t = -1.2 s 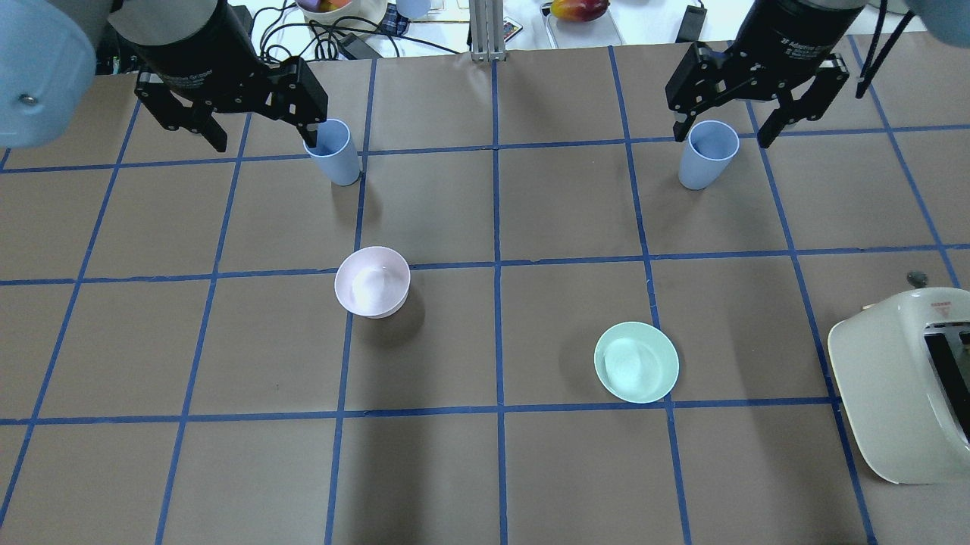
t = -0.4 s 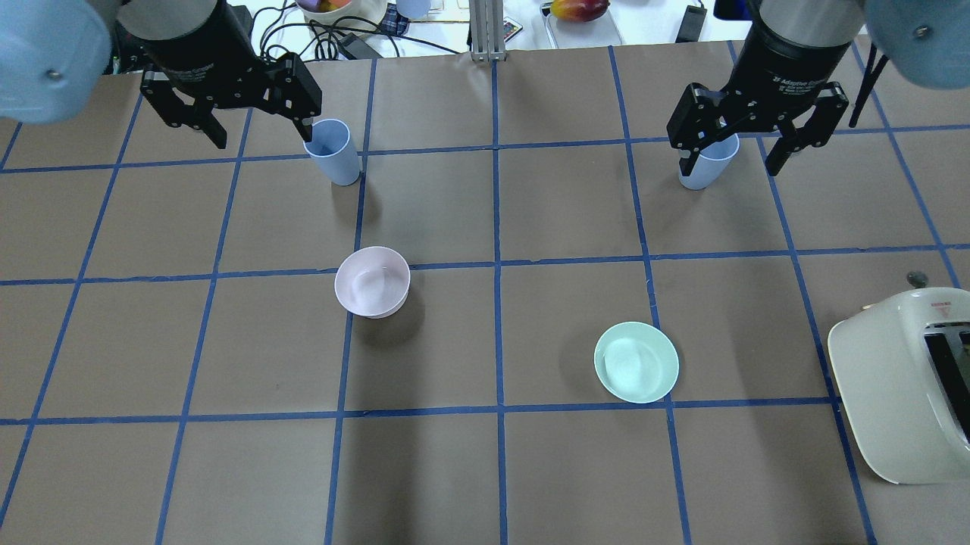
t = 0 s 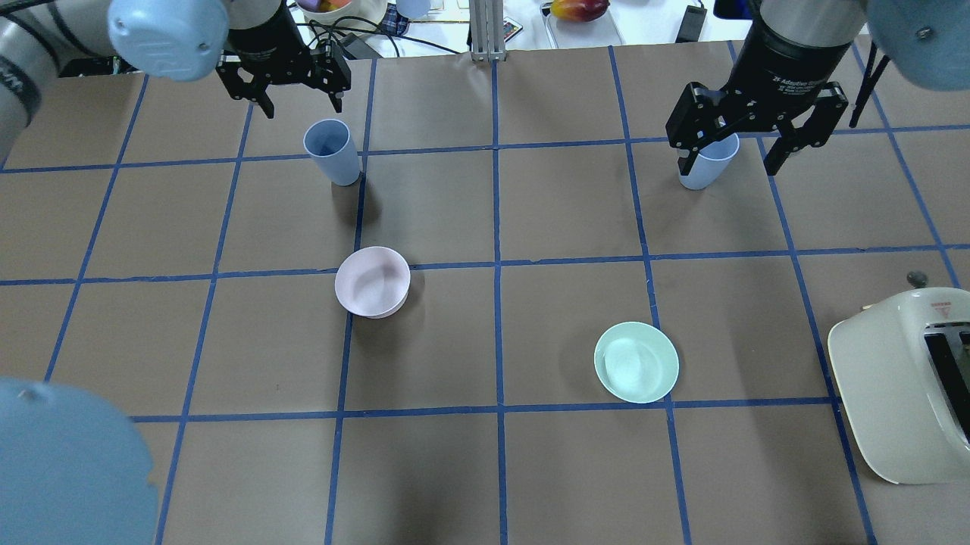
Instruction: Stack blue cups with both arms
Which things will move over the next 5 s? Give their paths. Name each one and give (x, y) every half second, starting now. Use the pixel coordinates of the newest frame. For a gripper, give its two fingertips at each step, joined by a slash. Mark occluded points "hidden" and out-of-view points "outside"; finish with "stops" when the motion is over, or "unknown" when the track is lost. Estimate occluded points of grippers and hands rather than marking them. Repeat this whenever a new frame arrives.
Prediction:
blue cup: (333, 153) (333, 153) (333, 153) (374, 154) (472, 180) (494, 197) stops
blue cup: (706, 154) (706, 154) (706, 154) (706, 154) (706, 154) (706, 154) (708, 154) (714, 151) (706, 146) (625, 131) (531, 150)
robot's left gripper: (273, 113)/(335, 107) (307, 116)/(358, 114) (333, 146)/(354, 145) (394, 143)/(396, 143) (495, 172)/(498, 172) (496, 188)/(516, 188) (447, 167)/(510, 166) (347, 207)/(430, 208) (325, 214)/(401, 211) (268, 188)/(346, 189) (251, 170)/(329, 167)
robot's right gripper: (685, 170)/(763, 171) (687, 171)/(765, 171) (713, 156)/(789, 159) (736, 128)/(804, 128) (732, 116)/(793, 116) (722, 133)/(778, 134) (719, 149)/(772, 151) (732, 156)/(753, 157) (739, 141)/(743, 141) (662, 124)/(665, 125) (553, 152)/(556, 153)

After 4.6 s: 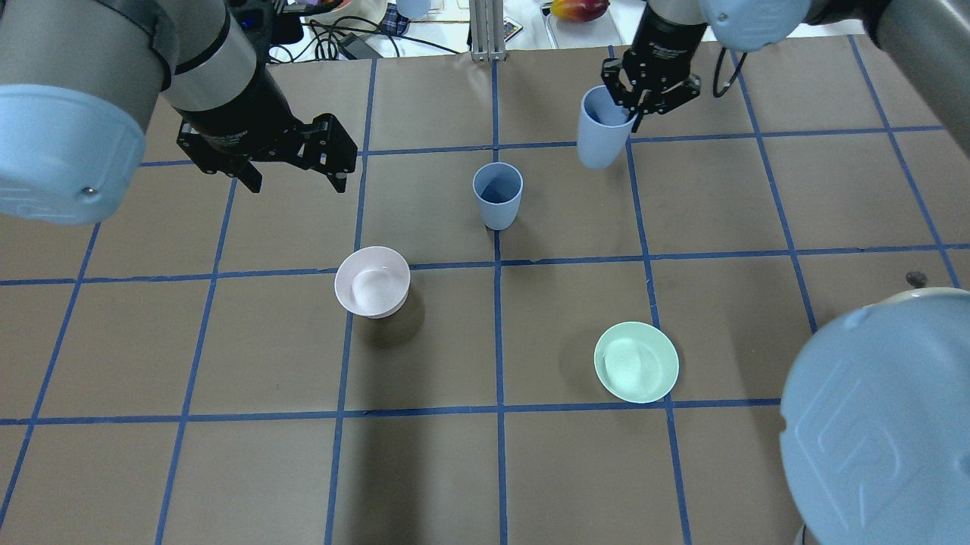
blue cup: (603, 127) (514, 156) (494, 169) (489, 172) (490, 168) (496, 177) stops
robot's left gripper: (262, 185)/(339, 184) (250, 167)/(328, 164) stops
robot's right gripper: (626, 129)/(630, 129) (535, 160)/(539, 162) (514, 174)/(517, 175) (514, 177)/(517, 178) (514, 168)/(518, 170) (515, 169)/(520, 170) (503, 150)/(546, 164) (566, 121)/(629, 133) (632, 126)/(702, 130) (677, 152)/(753, 154) (685, 154)/(763, 157)

